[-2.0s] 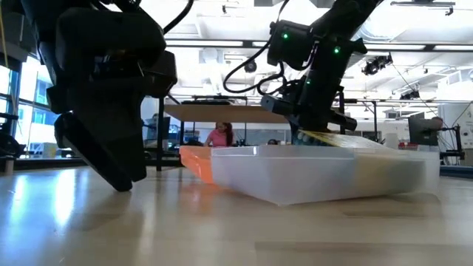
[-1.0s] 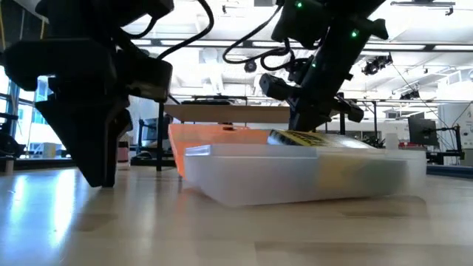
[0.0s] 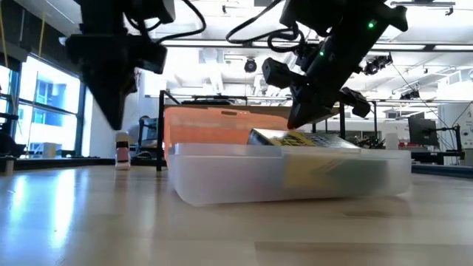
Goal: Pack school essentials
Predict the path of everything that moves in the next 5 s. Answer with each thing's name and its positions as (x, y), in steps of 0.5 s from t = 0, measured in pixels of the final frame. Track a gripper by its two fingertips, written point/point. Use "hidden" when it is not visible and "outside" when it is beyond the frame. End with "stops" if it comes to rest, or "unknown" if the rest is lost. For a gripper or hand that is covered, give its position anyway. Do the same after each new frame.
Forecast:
translucent pencil box with orange lid: (281, 160) (270, 151) (259, 143) (257, 144) (254, 146) (255, 149) (255, 149) (255, 149) (255, 149) (243, 143) (232, 133)
yellow and green crayon box: (319, 162) (309, 161) (299, 160) (296, 160) (295, 161) (296, 162) (296, 162) (296, 162) (296, 162) (286, 161) (277, 161)
robot's left gripper: (117, 122)/(115, 121) (140, 115)/(140, 115) (170, 108)/(170, 108) (186, 114)/(186, 114) (186, 113)/(186, 113) (186, 112)/(186, 112) (186, 112)/(186, 112) (186, 112)/(186, 112) (186, 112)/(186, 112) (187, 108)/(187, 108) (183, 99)/(183, 99)
robot's right gripper: (290, 127)/(290, 127) (288, 111)/(288, 111) (284, 102)/(284, 102) (282, 103)/(282, 103) (279, 108)/(279, 108) (272, 106)/(284, 110) (268, 81)/(283, 93) (331, 40)/(344, 72) (355, 143)/(370, 160) (314, 162)/(332, 176) (299, 157)/(318, 172)

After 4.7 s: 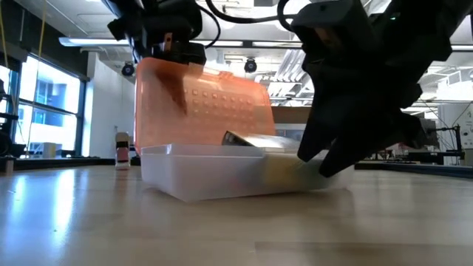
translucent pencil box with orange lid: (235, 138) (231, 129) (235, 146) (238, 156) (238, 156) (240, 157) (248, 157) (251, 157) (251, 157) (254, 157) (264, 158)
robot's left gripper: (185, 106)/(185, 106) (194, 78)/(194, 78) (188, 70)/(188, 70) (151, 82)/(151, 82) (145, 80)/(145, 80) (131, 73)/(131, 73) (100, 111)/(100, 111) (114, 109)/(114, 109) (122, 152)/(122, 152) (153, 160)/(153, 160) (168, 160)/(168, 160)
robot's right gripper: (304, 158)/(322, 173) (296, 157)/(316, 172) (289, 147)/(309, 166) (259, 72)/(276, 98) (259, 104)/(275, 123) (263, 130)/(280, 145) (259, 124)/(278, 139) (279, 94)/(295, 106) (321, 131)/(339, 135) (329, 141)/(348, 145) (344, 140)/(365, 146)

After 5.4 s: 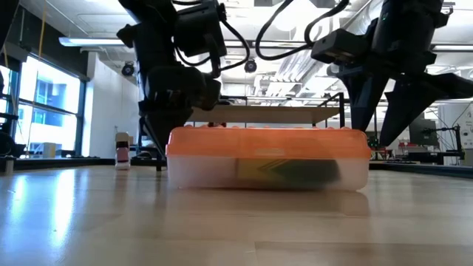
robot's left gripper: (177, 160)/(177, 160) (175, 160)/(175, 160) (166, 144)/(166, 144) (162, 90)/(162, 90) (179, 6)/(179, 6) outside outside outside (131, 10)/(131, 10) (113, 38)/(113, 38) (119, 49)/(119, 49)
robot's right gripper: (356, 138)/(380, 145) (354, 138)/(378, 145) (359, 135)/(382, 142) (359, 69)/(374, 80) outside/(359, 9) outside (372, 0)/(371, 0) (376, 23)/(376, 23) (361, 27)/(361, 27) (358, 51)/(358, 51) (363, 79)/(363, 79)

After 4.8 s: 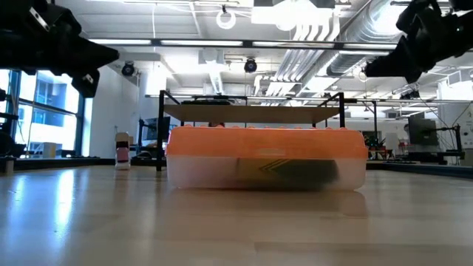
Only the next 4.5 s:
robot's right gripper: (366, 76)/(366, 76) (359, 85)/(359, 85) (362, 88)/(362, 88) (357, 99)/(357, 99) stops

